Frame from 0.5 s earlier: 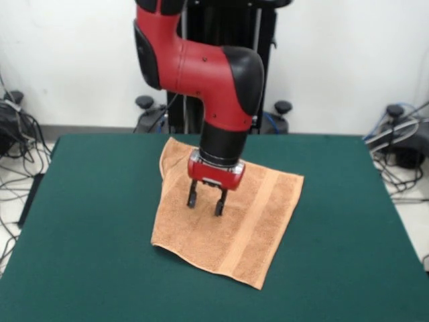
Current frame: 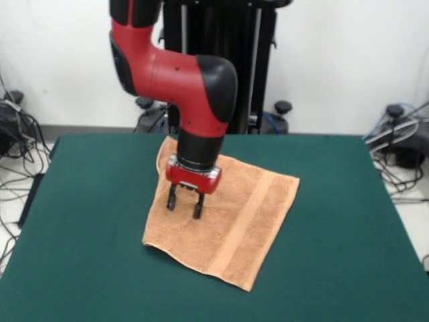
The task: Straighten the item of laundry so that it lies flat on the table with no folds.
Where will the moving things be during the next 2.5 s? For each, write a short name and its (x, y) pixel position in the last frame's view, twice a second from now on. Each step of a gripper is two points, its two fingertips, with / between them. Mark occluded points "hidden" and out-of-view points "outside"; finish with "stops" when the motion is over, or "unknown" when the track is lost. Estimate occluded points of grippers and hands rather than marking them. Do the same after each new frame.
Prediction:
gripper: (194, 216)/(175, 210) (187, 218)/(168, 212) (190, 218)/(170, 212) (208, 222)/(188, 216) (213, 223)/(193, 217) (187, 204)/(166, 196)

